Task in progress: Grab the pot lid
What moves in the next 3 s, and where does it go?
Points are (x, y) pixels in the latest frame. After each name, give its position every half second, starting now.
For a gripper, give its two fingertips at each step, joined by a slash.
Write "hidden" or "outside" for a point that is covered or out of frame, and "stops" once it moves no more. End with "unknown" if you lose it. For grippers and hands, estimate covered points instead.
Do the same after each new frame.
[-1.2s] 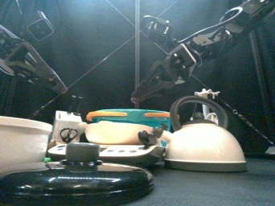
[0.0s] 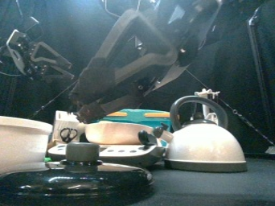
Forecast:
black pot lid with knob: (75, 181) (75, 181) (75, 181) (75, 181) (71, 161) (52, 109) (38, 78)
left gripper: (71, 66)/(74, 78) (64, 58)/(70, 72) (63, 59)/(69, 73) stops
right gripper: (72, 100)/(79, 118) (73, 110)/(80, 129) (71, 127)/(78, 139) (72, 144)/(79, 151) (66, 141)/(73, 141) (47, 93)/(55, 96) (31, 58)/(38, 62)

